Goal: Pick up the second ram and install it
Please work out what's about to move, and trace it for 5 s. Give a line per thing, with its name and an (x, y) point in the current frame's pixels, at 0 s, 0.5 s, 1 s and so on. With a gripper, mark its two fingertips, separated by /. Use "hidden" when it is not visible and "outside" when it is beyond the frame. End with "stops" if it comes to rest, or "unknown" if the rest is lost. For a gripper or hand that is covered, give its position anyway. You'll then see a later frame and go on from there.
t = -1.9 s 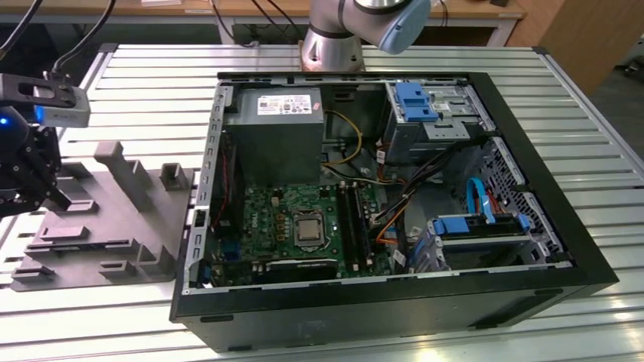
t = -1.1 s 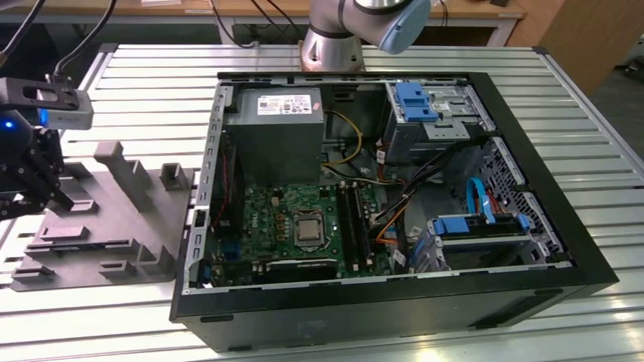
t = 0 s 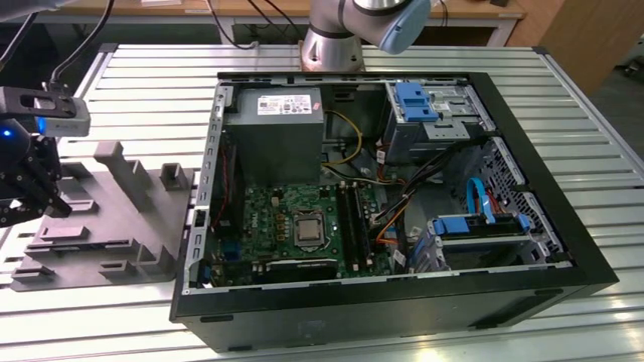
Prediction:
gripper: (71, 221)/(71, 222) (70, 224)/(70, 225) (71, 227)/(71, 228) (73, 229)/(72, 229) (74, 231)/(74, 231) (73, 232)/(72, 233) (73, 236)/(73, 236) (73, 239)/(73, 240) (74, 243)/(74, 243) stops

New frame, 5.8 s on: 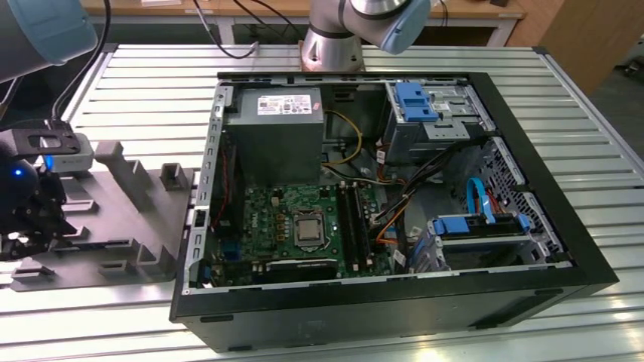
gripper: (75, 243)/(74, 250) (77, 237)/(71, 256) (79, 234)/(71, 259) (80, 236)/(73, 261) (82, 238)/(76, 263) (83, 240)/(77, 264) (83, 240)/(76, 265) (82, 243)/(77, 262) (82, 247)/(79, 258) stops

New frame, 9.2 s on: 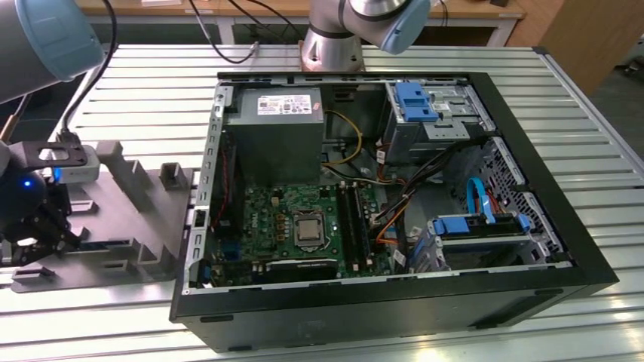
RAM stick: (79, 246) (77, 244) (74, 242) (70, 237) (66, 233) (61, 228) (53, 221) (46, 214) (38, 207) (31, 200) (24, 194)
gripper: (80, 251)/(80, 252) (78, 249)/(77, 251) (73, 246)/(73, 247) (69, 242)/(68, 244) (64, 238)/(63, 240) (58, 233)/(58, 235) (52, 228)/(51, 230) (45, 222)/(44, 223) (36, 215)/(35, 216) (28, 207)/(27, 209) (20, 201)/(19, 203)

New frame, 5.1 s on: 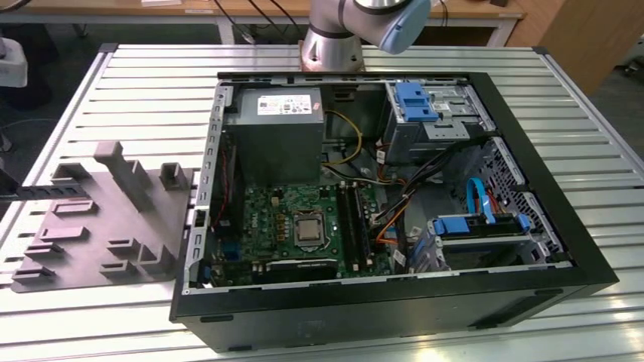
RAM stick: (22, 193) (15, 185) (8, 177) (0, 168) (0, 157) (0, 146) (0, 137) (0, 135) (0, 133) (5, 132) (14, 131)
gripper: (18, 200)/(17, 201) (11, 194)/(10, 195) (3, 186)/(2, 188) outside outside outside outside outside outside outside outside

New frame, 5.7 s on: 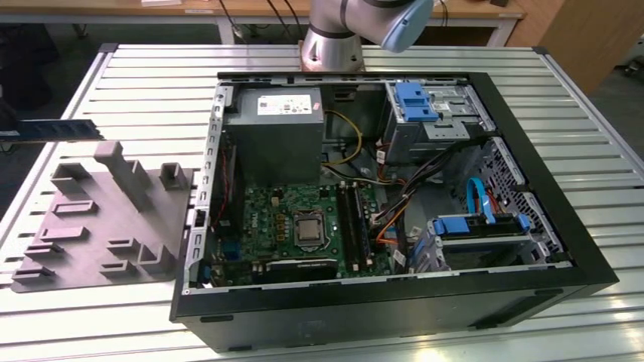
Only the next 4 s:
RAM stick: (27, 131) (50, 130) (73, 130) (97, 129) (120, 129) (142, 129) (162, 129) (187, 129) (213, 128)
gripper: (16, 141)/(15, 143) (42, 140)/(41, 142) (67, 140)/(66, 141) (92, 139)/(91, 140) (115, 138)/(115, 140) (136, 138)/(136, 139) (159, 137)/(159, 139) (183, 137)/(182, 138) (206, 136)/(206, 138)

